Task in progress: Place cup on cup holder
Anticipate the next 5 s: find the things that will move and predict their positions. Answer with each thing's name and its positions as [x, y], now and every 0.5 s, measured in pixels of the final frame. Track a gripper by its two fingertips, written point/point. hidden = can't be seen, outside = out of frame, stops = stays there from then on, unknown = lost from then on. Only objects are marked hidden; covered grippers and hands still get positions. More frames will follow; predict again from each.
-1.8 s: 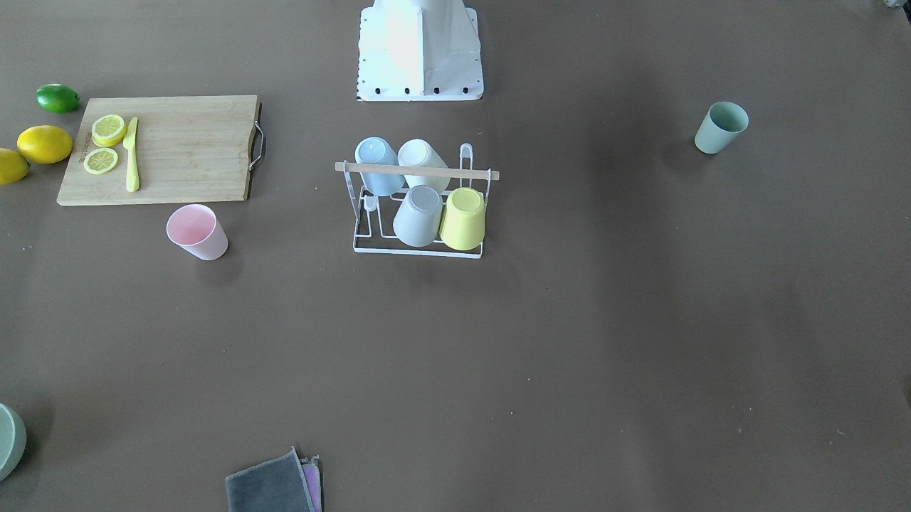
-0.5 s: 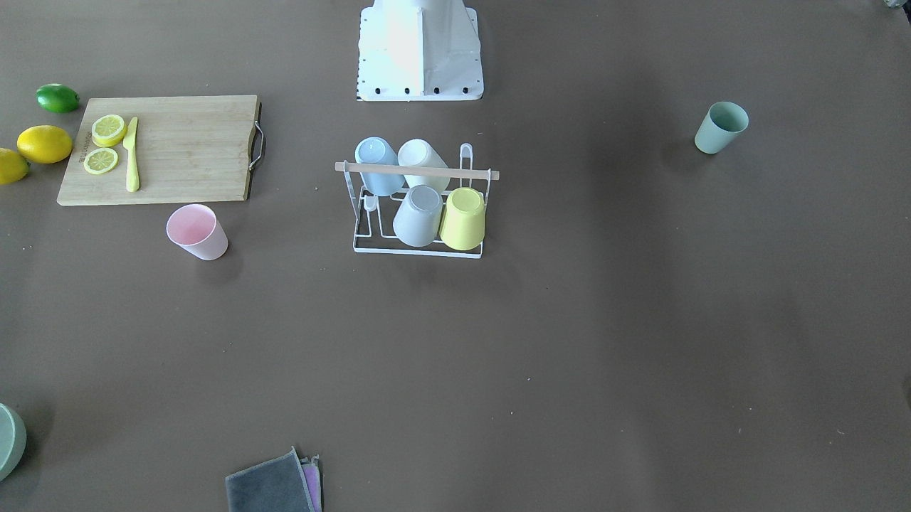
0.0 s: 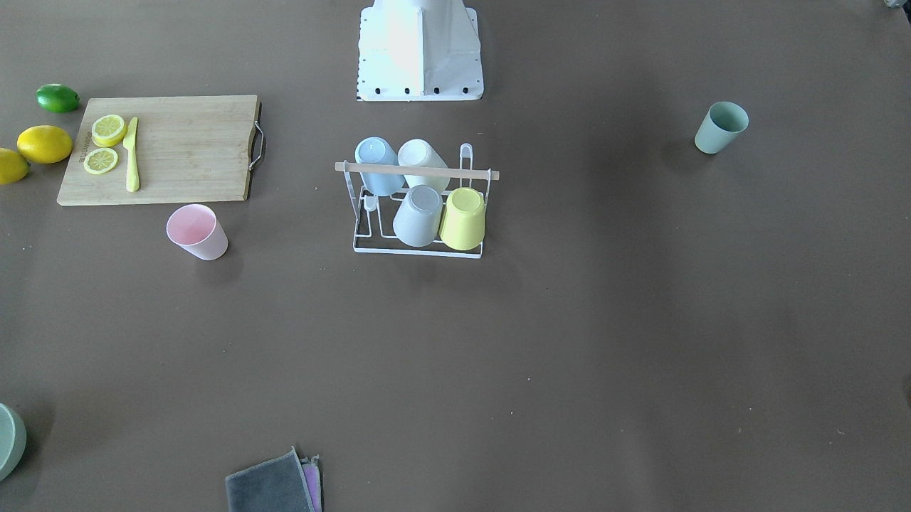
robot's left gripper: outside outside outside/[899, 165] [889, 147]/[845, 157] [842, 139]/[803, 152] [813, 147]/[777, 160] [797, 152]/[764, 164] [777, 154]/[745, 165] [754, 151]/[723, 160] [743, 145]/[711, 154] [734, 139]/[702, 148]
robot's right gripper: outside outside outside outside outside outside outside [83, 270]/[15, 275] [139, 259]/[72, 266] [186, 270]/[120, 277] [209, 268]/[146, 277]

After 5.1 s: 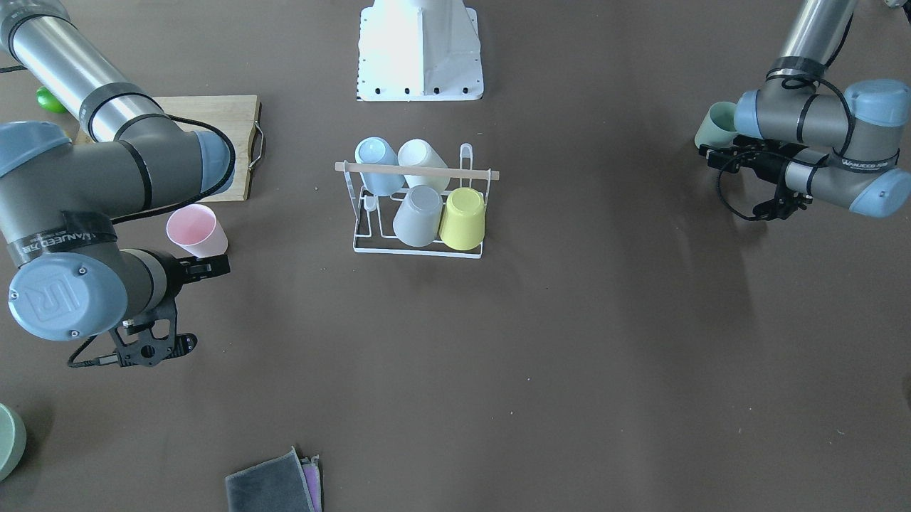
mint green cup: [720, 128] [719, 128] [718, 128] [716, 128] [717, 130] [742, 137] [803, 152] [847, 163] [866, 169] [885, 176] [887, 173]
robot's left gripper: [732, 139]/[701, 148] [729, 135]/[698, 144] [721, 135]/[697, 141] [718, 135]/[695, 141] [716, 136]/[693, 142] [735, 145]/[713, 151] [796, 167]/[773, 173] [870, 179]/[846, 181] outside/[889, 196] [908, 204]/[884, 193] [894, 199]/[872, 180]
robot's right gripper: [213, 266]/[151, 276] [223, 260]/[164, 276] [246, 247]/[191, 264] [232, 235]/[179, 259] [220, 232]/[170, 261] [221, 229]/[175, 259] [227, 224]/[183, 254] [225, 223]/[181, 253] [225, 223]/[183, 251] stops

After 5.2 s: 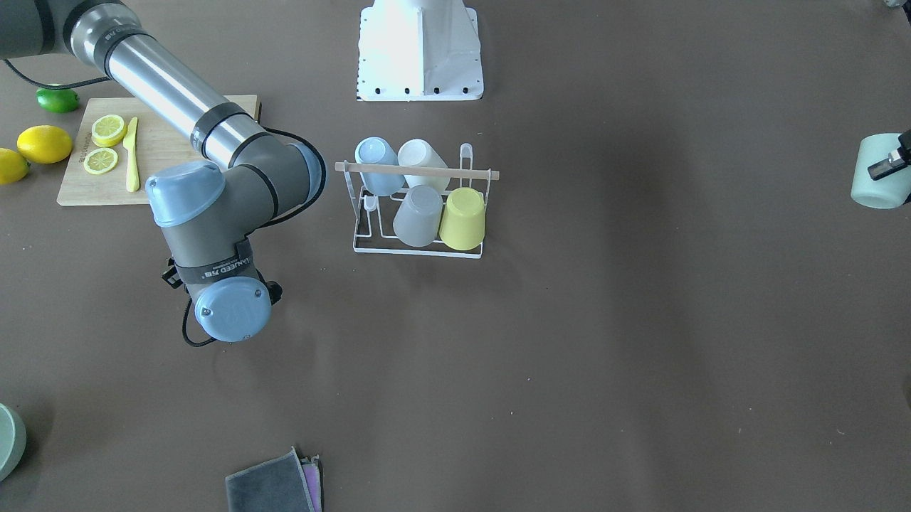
pink cup: hidden hidden hidden [135, 297] [177, 298] [230, 274] [279, 249] [316, 220] [339, 209] [360, 201] [369, 195]
mint green cup: [884, 171] [883, 179] [882, 187] [868, 198] [807, 203] [683, 142] [574, 90] [515, 69] [491, 82] [472, 101] [464, 101]
robot's left gripper: [893, 199]/[870, 177] [895, 205]/[869, 176] [899, 221]/[871, 189] [887, 227]/[855, 191] [811, 239]/[775, 205] [674, 183]/[649, 146] [578, 97]/[561, 58] [517, 70]/[503, 35] [488, 95]/[474, 61] [476, 109]/[463, 74] [462, 100]/[451, 66]
robot's right gripper: [218, 221]/[185, 245] [201, 226]/[166, 252] [175, 270]/[140, 296] [151, 275]/[118, 306] [196, 286]/[171, 323] [232, 269]/[210, 310] [308, 234]/[289, 277] [338, 203]/[317, 249] [357, 184]/[334, 227] [380, 182]/[355, 219] [397, 171]/[372, 205]

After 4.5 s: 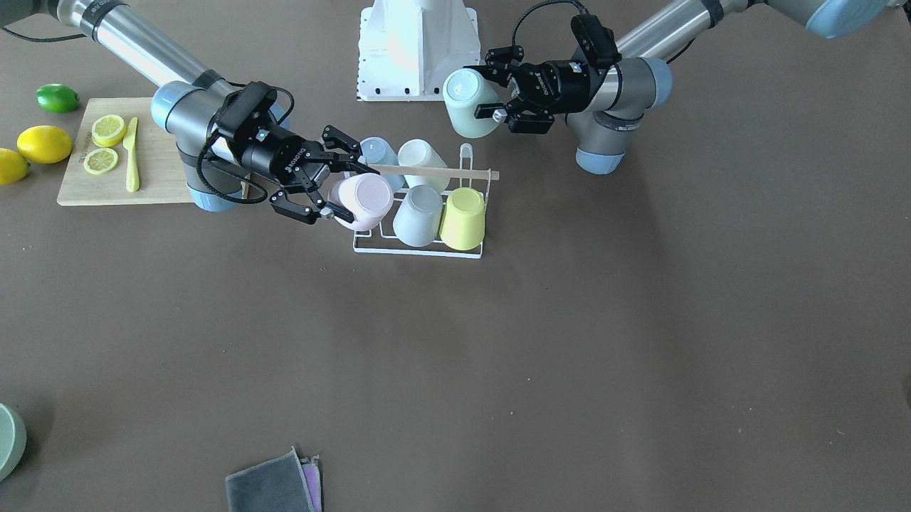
pink cup: [362, 201] [370, 195] [377, 191] [373, 208] [372, 216] stops
mint green cup: [471, 102] [464, 101] [457, 101] [463, 122] [462, 130] [462, 132] [463, 134] [464, 145] [466, 156] stops
robot's left gripper: [475, 108]/[462, 74] [461, 99]/[450, 66] [460, 108]/[449, 74] [469, 130]/[455, 96] [464, 139]/[450, 105] [466, 138]/[452, 105] [466, 141]/[452, 108] [465, 141]/[451, 108] [473, 145]/[454, 99] [478, 139]/[458, 93] [475, 158]/[452, 112]
robot's right gripper: [381, 182]/[356, 218] [398, 171]/[373, 204] [397, 171]/[372, 202] [394, 171]/[368, 203] [388, 166]/[353, 209] [357, 186]/[324, 232] [270, 231]/[238, 278] [162, 246]/[118, 281] [43, 264]/outside outside outside

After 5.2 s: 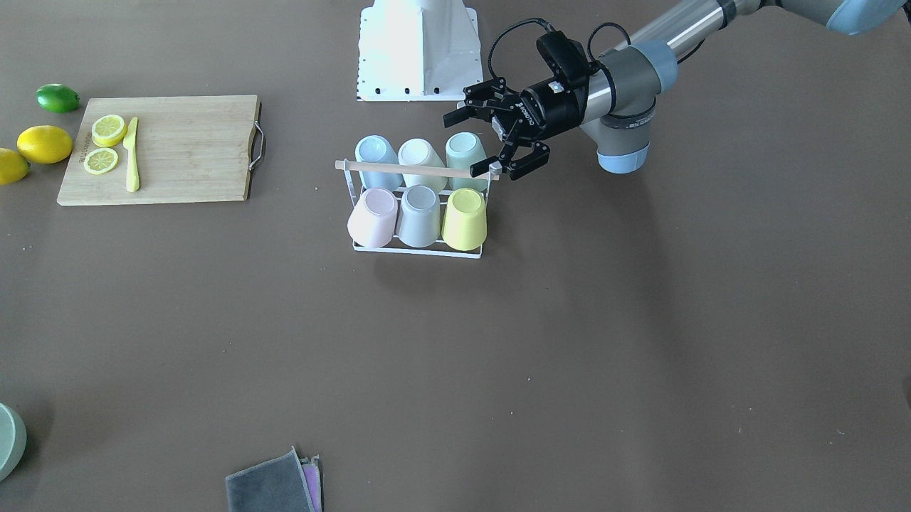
robot's left gripper: [469, 170]/[444, 125] [480, 218]/[445, 175] [527, 280]/[483, 244] [607, 316]/[555, 291] [681, 306]/[626, 287] [817, 297]/[756, 284] outside/[864, 233] outside outside outside outside

